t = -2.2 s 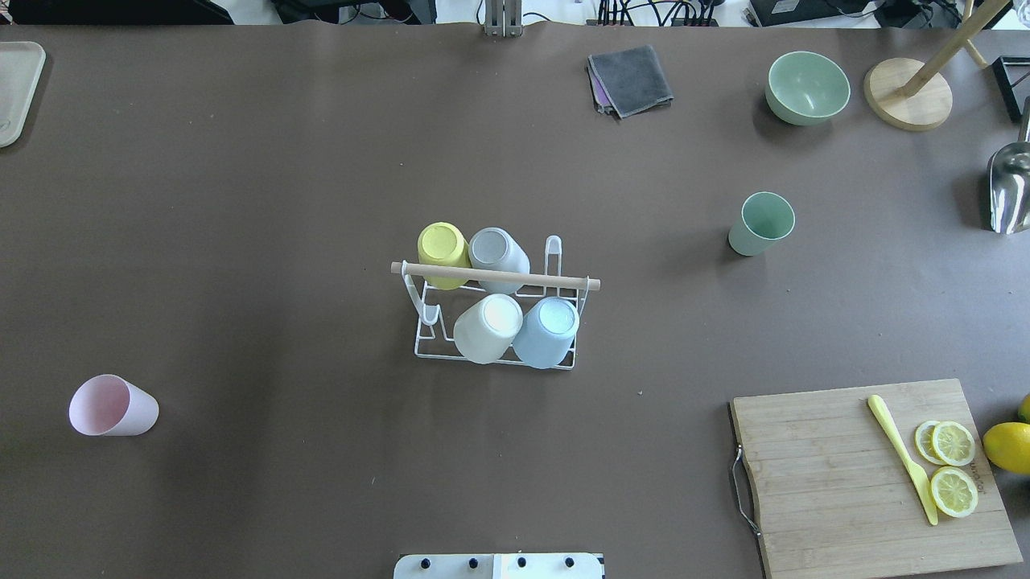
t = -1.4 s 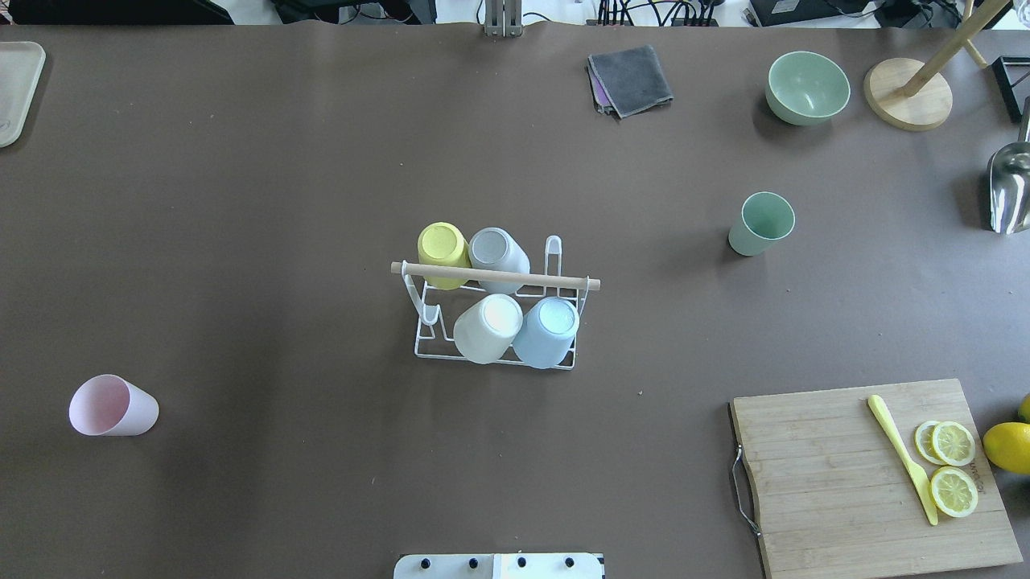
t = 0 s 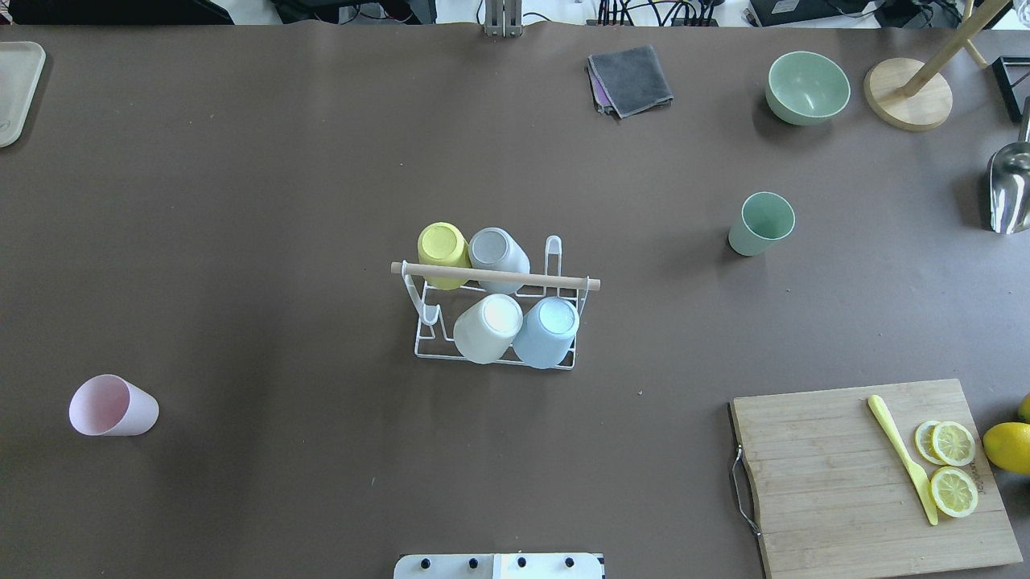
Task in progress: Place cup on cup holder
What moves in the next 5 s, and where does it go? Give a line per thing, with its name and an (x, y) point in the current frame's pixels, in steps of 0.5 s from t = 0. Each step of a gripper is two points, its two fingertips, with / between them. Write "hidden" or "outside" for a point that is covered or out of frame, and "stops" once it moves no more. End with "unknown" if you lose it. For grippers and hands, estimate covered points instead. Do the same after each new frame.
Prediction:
robot's left gripper: outside outside outside outside outside/(25, 244) (31, 258)/(92, 287) (71, 307)/(126, 341) (97, 350)/(143, 393) (98, 360)/(136, 410) stops
robot's right gripper: outside outside outside outside outside outside (1028, 216)/outside (884, 199)/(938, 180) (786, 153)/(842, 139) (737, 132)/(791, 120) (716, 161)/(767, 147)

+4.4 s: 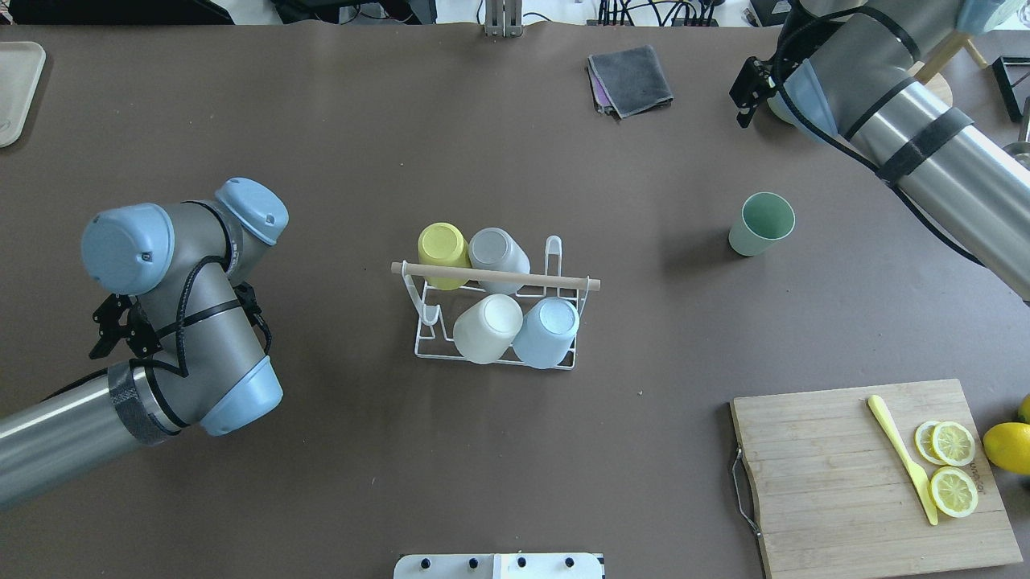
pink cup: hidden hidden (113, 405) (113, 405) (112, 405) (110, 407) (108, 406) (103, 405) (103, 412) (118, 428) (155, 415)
robot's left gripper: (97, 359)/(134, 411) (99, 358)/(133, 411) (107, 361)/(140, 414) (111, 370)/(142, 420) (107, 370)/(131, 423) (111, 387)/(131, 440) (99, 381)/(114, 436) (91, 386)/(104, 436) (74, 399)/(86, 440) (67, 424)/(96, 461) (126, 409)/(163, 438)
robot's right gripper: (743, 126)/(798, 115) (719, 155)/(771, 141) (715, 173)/(765, 160) (709, 184)/(759, 174) (716, 203)/(764, 189) (726, 213)/(769, 194) (728, 225)/(770, 204) (731, 233)/(774, 213) (726, 235)/(770, 215) (727, 241)/(772, 220) (732, 243)/(777, 222)

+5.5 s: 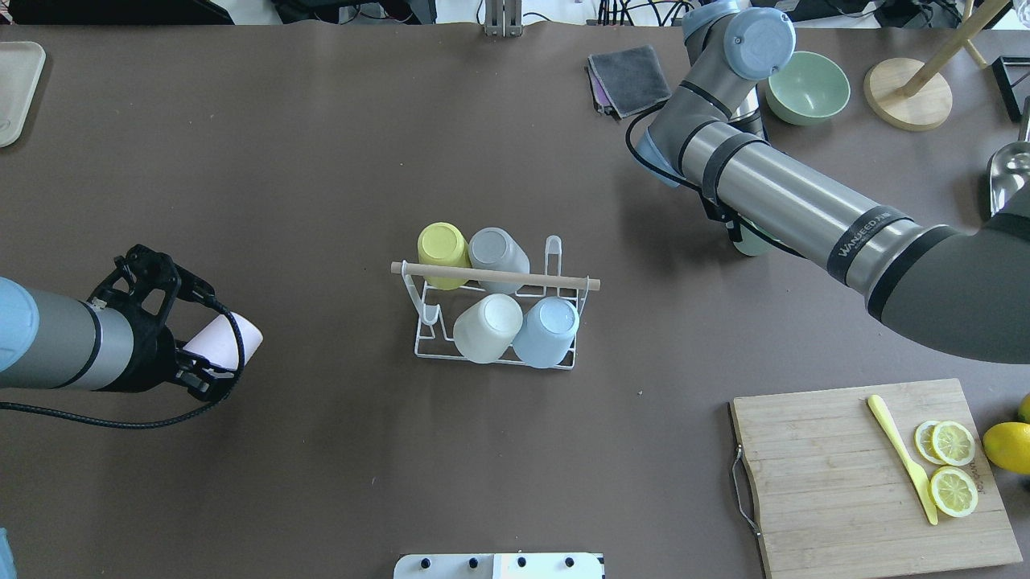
pink cup: (221, 346) (277, 290) (343, 267) (387, 291) (401, 302) (401, 296) (409, 292) (417, 286) (419, 281) (418, 278) (423, 295)
green cup: (763, 222) (747, 182) (732, 139) (718, 122) (703, 107) (659, 109) (627, 103) (603, 122) (582, 149) (562, 171) (549, 187)
robot's left gripper: (193, 350)/(232, 375) (257, 285)/(297, 311) (326, 264)/(370, 289) (369, 285)/(416, 313) (384, 303)/(431, 330) (376, 292)/(425, 316) (386, 289)/(435, 311) (395, 283)/(443, 303) (399, 278)/(447, 298) stops
robot's right gripper: (739, 240)/(771, 225) (719, 197)/(754, 181) (703, 152)/(738, 134) (688, 141)/(721, 120) (676, 117)/(706, 93) (631, 113)/(658, 88) (592, 108)/(618, 83) (585, 124)/(609, 96) (559, 141)/(584, 111) (541, 174)/(564, 143) (532, 184)/(554, 151)

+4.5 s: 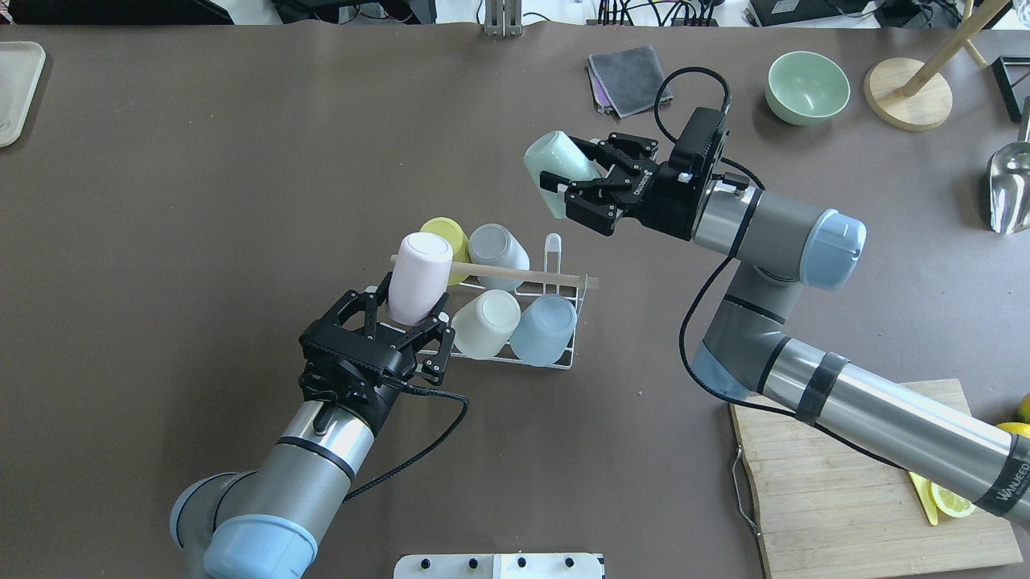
pink cup: (418, 278) (423, 295) (428, 311) (426, 323) stops
green cup: (562, 172) (549, 187) (538, 202) (540, 216) (546, 227) (551, 240) (555, 257) stops
robot's left gripper: (396, 276)/(444, 295) (396, 277)/(443, 295) (382, 276)/(450, 301) (361, 246)/(430, 272) (265, 168)/(335, 198) (104, 128)/(175, 151) outside outside outside outside outside
robot's right gripper: (541, 176)/(564, 144) (531, 184)/(554, 151) (518, 205)/(540, 173) (517, 221)/(539, 189) (529, 233)/(548, 200) (528, 243)/(554, 201) (537, 220)/(566, 176) (524, 137)/(565, 98) (557, 88)/(607, 54) (665, 112)/(718, 90) (783, 150)/(848, 137)

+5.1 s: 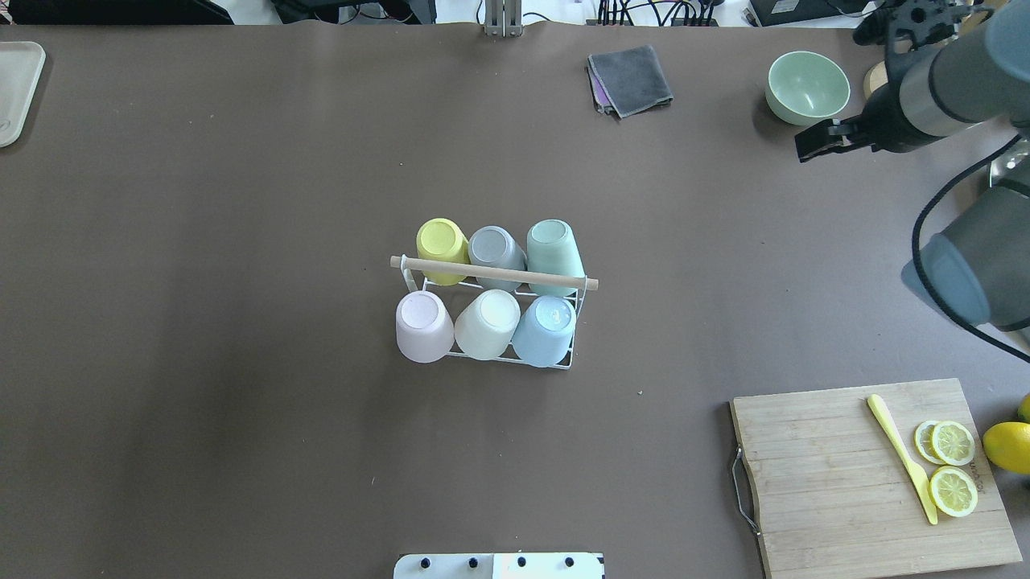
robot's right gripper: (803, 154)/(870, 144) (985, 207)/outside outside outside outside outside outside stops

